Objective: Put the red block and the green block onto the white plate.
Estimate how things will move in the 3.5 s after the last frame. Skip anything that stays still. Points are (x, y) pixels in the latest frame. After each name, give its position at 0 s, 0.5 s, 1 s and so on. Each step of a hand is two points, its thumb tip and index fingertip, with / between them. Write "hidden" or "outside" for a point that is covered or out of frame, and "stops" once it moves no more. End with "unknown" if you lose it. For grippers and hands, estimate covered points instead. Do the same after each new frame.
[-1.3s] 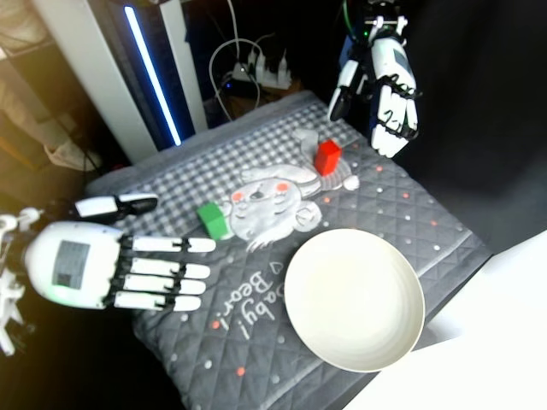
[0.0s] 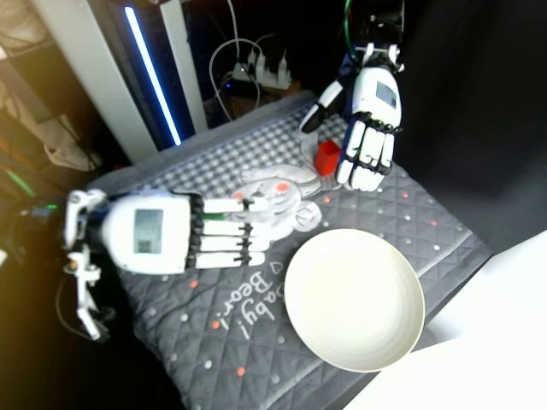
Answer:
red block: (327, 158) (326, 156) (327, 153) (329, 152) (329, 161) (349, 194) (374, 242) (369, 259)
green block: (213, 220) (213, 219) (213, 216) (213, 215) (222, 218) (279, 236) (351, 259) hidden
left robot hand: (193, 203)/(268, 204) (198, 211)/(252, 217) (201, 213)/(242, 222) (201, 213)/(239, 223) (209, 217)/(251, 227) (265, 234)/(313, 248) (334, 236)/(401, 264) (331, 210)/(420, 247)
right robot hand: (303, 131)/(341, 181) (309, 137)/(329, 173) (313, 138)/(325, 165) (315, 140)/(327, 164) (318, 146)/(332, 171) (337, 178)/(358, 202) (363, 219)/(408, 254) (363, 217)/(432, 274)

